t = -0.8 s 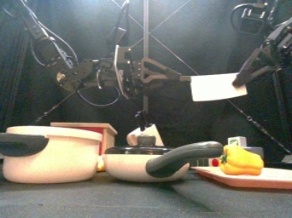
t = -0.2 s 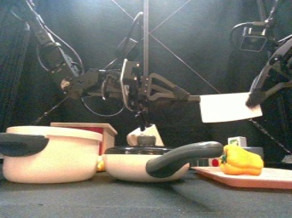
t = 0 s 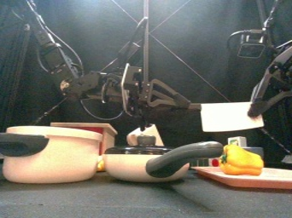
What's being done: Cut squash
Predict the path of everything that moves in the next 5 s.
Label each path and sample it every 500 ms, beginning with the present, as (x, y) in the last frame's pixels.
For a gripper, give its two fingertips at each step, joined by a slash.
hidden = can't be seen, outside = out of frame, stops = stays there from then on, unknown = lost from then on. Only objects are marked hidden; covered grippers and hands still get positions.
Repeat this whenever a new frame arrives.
toy cleaver with white blade: (224, 115) (225, 122) (225, 126) (225, 128) (225, 127) (225, 127) (226, 127) (226, 133) (228, 137) (229, 141) (230, 145)
left gripper: (190, 105)/(188, 107) (191, 112)/(189, 113) (191, 115)/(189, 116) (191, 116)/(189, 118) (190, 116)/(189, 118) (190, 116)/(188, 118) (191, 116)/(189, 118) (191, 122)/(189, 123) (191, 127)/(189, 129) (192, 130)/(190, 132) (192, 133)/(190, 135)
right gripper: (249, 115)/(251, 113) (251, 125)/(253, 123) (252, 130)/(253, 128) (252, 132)/(254, 131) (251, 130)/(253, 128) (251, 130)/(253, 128) (252, 130)/(253, 128) (253, 136)/(254, 134) (256, 140)/(257, 138) (258, 145)/(259, 143) (259, 150)/(260, 148)

